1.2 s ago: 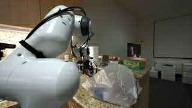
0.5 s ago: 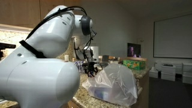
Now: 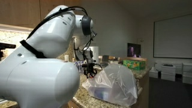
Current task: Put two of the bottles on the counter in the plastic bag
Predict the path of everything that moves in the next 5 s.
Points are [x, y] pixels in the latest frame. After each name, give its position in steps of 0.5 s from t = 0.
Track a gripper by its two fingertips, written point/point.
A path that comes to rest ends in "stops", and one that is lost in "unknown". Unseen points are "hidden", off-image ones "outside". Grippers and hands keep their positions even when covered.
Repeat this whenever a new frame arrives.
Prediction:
small water bottle with blue label: [92, 80] [93, 80] [94, 79] [97, 78] [97, 78] [98, 77] [99, 77] [100, 77] [101, 78] [103, 78] [104, 79]
translucent plastic bag: [113, 86] [113, 85] [114, 85] [116, 85] [117, 85] [117, 85] [118, 84] stops
gripper: [95, 78]/[88, 78] [94, 78]/[89, 78] [97, 77]/[92, 78] [99, 75]/[94, 76] [100, 75]/[94, 76] [99, 75]/[94, 76] [100, 74]/[94, 76] [103, 74]/[97, 76] [104, 74]/[99, 76] [107, 75]/[103, 77] [109, 75]/[106, 75]

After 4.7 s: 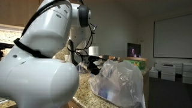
small water bottle with blue label: [104, 79] [105, 79] [106, 82] [106, 86] [107, 88] stops
gripper: [108, 75]/[104, 76] [109, 74]/[107, 74] [109, 73]/[106, 72] [109, 72]/[106, 72] [105, 71]/[100, 71] [99, 69]/[92, 68] [92, 69]/[84, 67] [87, 68]/[80, 67] [90, 67]/[82, 66] [96, 53]/[89, 54] [96, 51]/[88, 51]

